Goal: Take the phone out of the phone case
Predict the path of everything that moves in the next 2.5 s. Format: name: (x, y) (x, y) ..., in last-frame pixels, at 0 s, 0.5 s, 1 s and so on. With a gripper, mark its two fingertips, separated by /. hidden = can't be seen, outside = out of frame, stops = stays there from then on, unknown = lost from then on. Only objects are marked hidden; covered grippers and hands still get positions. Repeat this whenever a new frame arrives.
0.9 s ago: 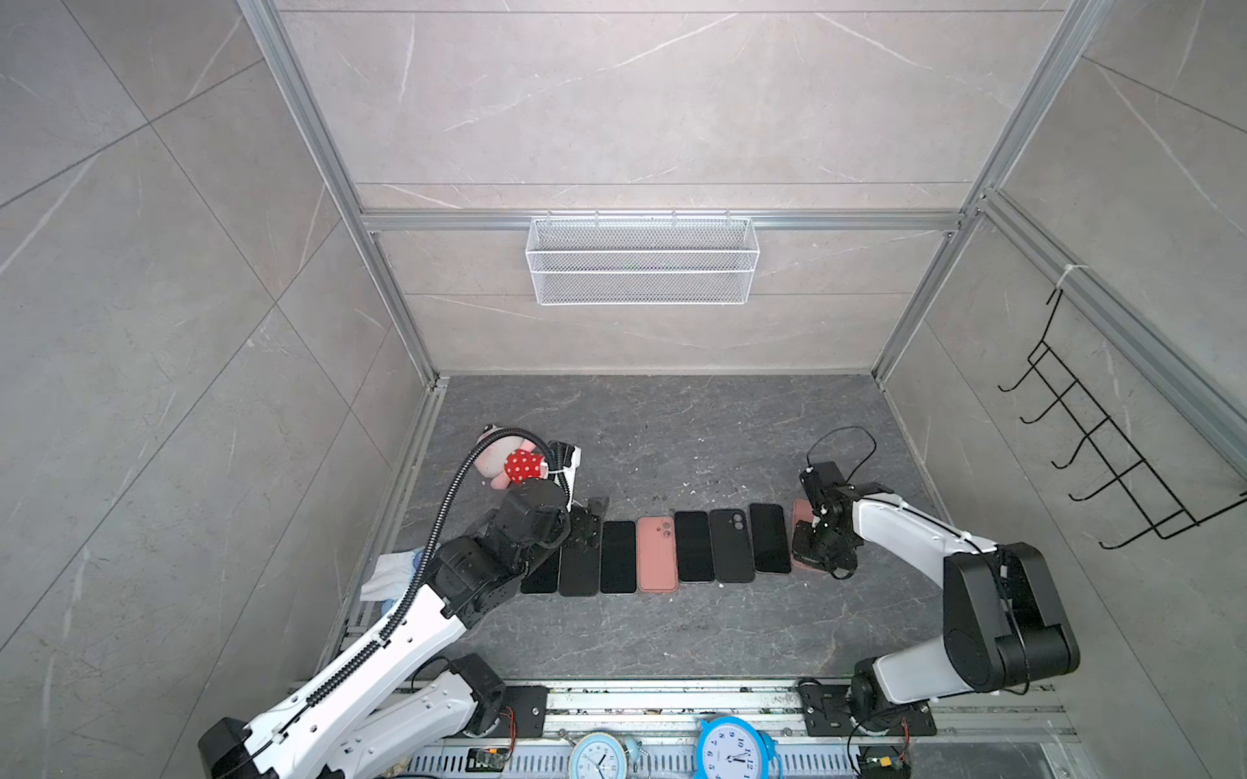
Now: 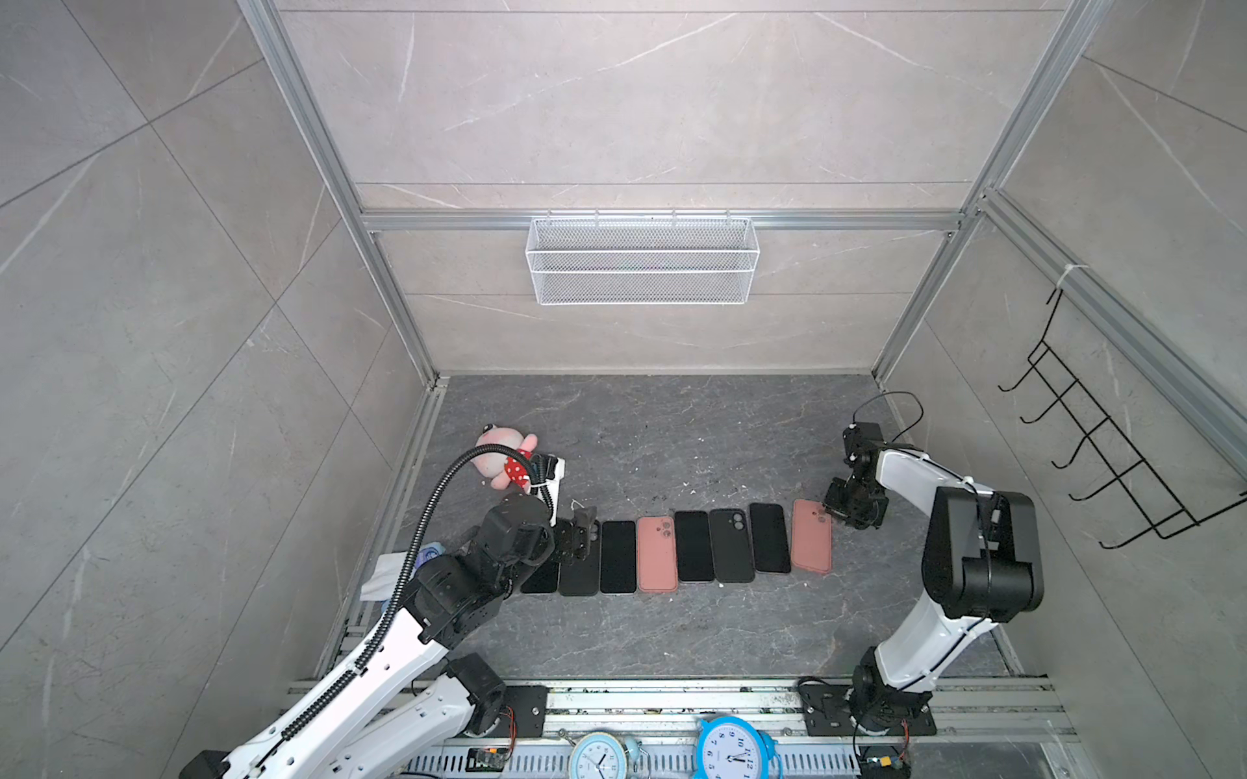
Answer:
robot's left gripper: (553, 503)/(594, 511) (549, 507)/(590, 513) (546, 508)/(588, 513) (488, 497)/(541, 491) (458, 508)/(508, 500) (471, 496)/(517, 492)
robot's right gripper: (841, 521)/(847, 523) (830, 518)/(837, 521) (824, 510)/(835, 515) (824, 467)/(859, 481) (809, 470)/(853, 479) (785, 481)/(831, 482)

